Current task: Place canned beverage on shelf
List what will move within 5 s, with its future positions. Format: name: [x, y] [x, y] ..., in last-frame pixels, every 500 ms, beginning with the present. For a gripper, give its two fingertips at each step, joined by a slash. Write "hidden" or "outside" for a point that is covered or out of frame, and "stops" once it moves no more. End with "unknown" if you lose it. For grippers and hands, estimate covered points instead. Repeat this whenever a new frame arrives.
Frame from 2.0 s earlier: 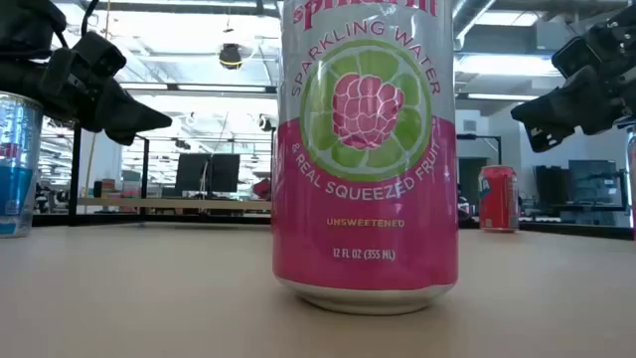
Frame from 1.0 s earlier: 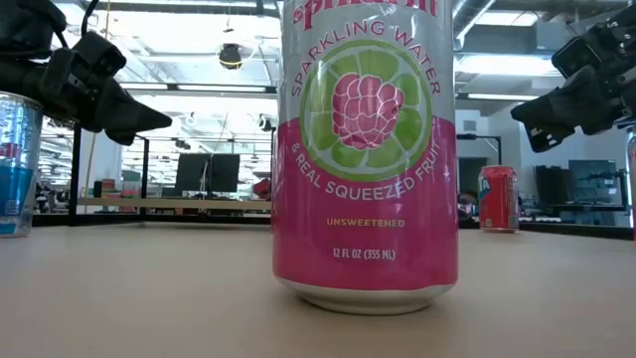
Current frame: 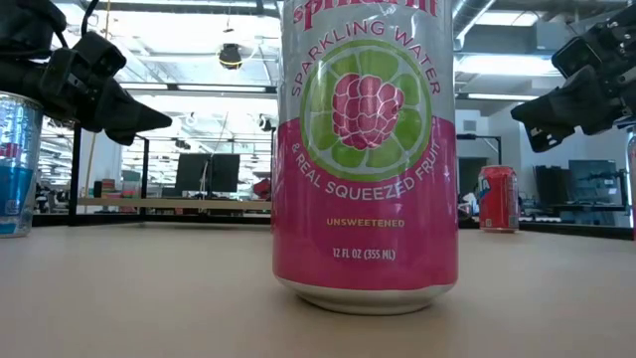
robot's left gripper: [169, 120]/[169, 120] [169, 120]/[169, 120] [169, 120]/[169, 120] [170, 111]/[170, 111] [167, 105]/[167, 105] [167, 111]/[167, 111] [170, 115]/[170, 115] stops
robot's right gripper: [514, 116]/[511, 119] [514, 117]/[511, 119] [514, 116]/[511, 119] [502, 73]/[500, 76] [476, 5]/[473, 9] outside outside/[308, 16] [313, 83]/[314, 102] [310, 98]/[310, 118] [304, 114]/[306, 132] [303, 131]/[304, 145]

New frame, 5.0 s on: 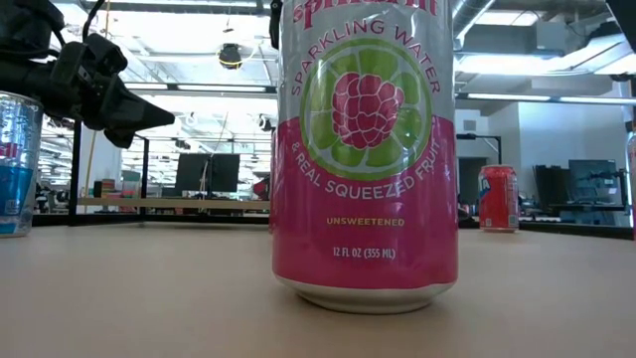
red soda can: [297, 183] [294, 172] [283, 142] [273, 121] hidden hidden hidden hidden hidden hidden hidden
robot's right gripper: [303, 131]/[304, 145] [305, 131]/[305, 140] [270, 71]/[273, 81] [286, 99]/[294, 106] [290, 111]/[298, 120] [292, 124]/[299, 132] [291, 122]/[301, 132] [285, 111]/[296, 123] [279, 92]/[281, 100] [290, 107]/[290, 107] [286, 122]/[286, 122]

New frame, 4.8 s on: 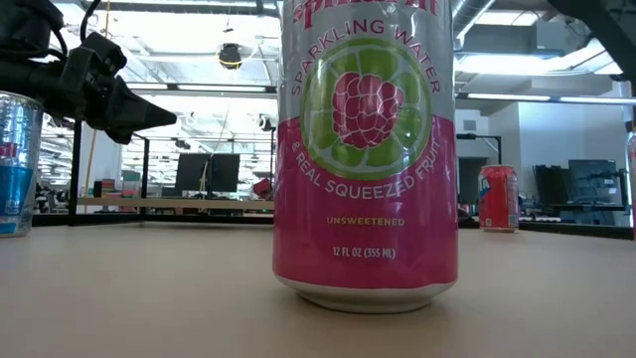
robot's right gripper: [285, 115]/[285, 115] [289, 124]/[289, 124] [294, 128]/[294, 128] [292, 125]/[292, 126] [286, 120]/[286, 120] [295, 128]/[295, 128] [297, 129]/[297, 129] [294, 128]/[294, 128] [287, 169]/[287, 169] [279, 148]/[279, 148] [289, 153]/[289, 153]

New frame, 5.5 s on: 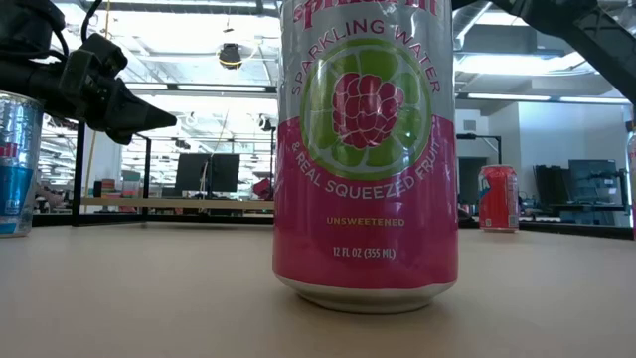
robot's right gripper: [285, 150]/[286, 150] [284, 145]/[284, 145] [282, 142]/[283, 142] [341, 61]/[341, 61] [472, 114]/[473, 114] [483, 152]/[497, 151] [473, 174]/[505, 173] [478, 166]/[509, 162] [475, 163]/[509, 161] [479, 183]/[513, 181] [482, 187]/[509, 185]

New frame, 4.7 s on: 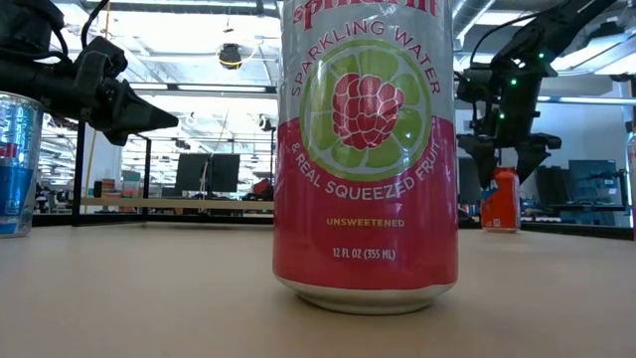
red soda can: [500, 199] [482, 190] hidden [271, 92] hidden hidden hidden hidden hidden hidden hidden
robot's right gripper: [482, 188]/[516, 185] [461, 169]/[485, 170] [351, 21]/[367, 37] [270, 79]/[279, 88] [291, 133]/[296, 141] [292, 143]/[298, 150] [294, 109]/[299, 119] [289, 101]/[302, 109] [307, 107]/[311, 112] [307, 132]/[307, 132] [297, 129]/[297, 129]

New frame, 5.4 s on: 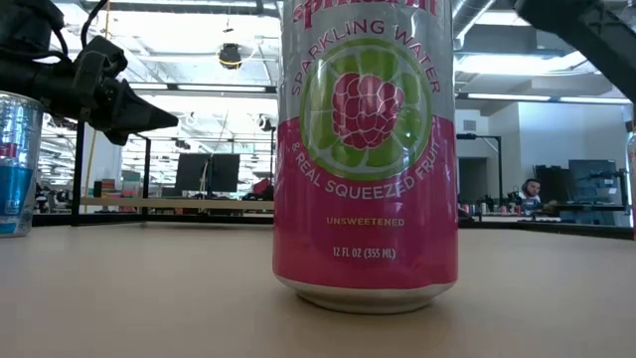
robot's right gripper: [322, 107]/[322, 108] [378, 37]/[378, 38] [384, 86]/[384, 87] [362, 130]/[369, 134] [358, 151]/[367, 155] [355, 160]/[360, 167] [354, 145]/[357, 151] [355, 150]/[360, 155] [352, 151]/[355, 155] [346, 163]/[353, 164] [345, 165]/[352, 165]

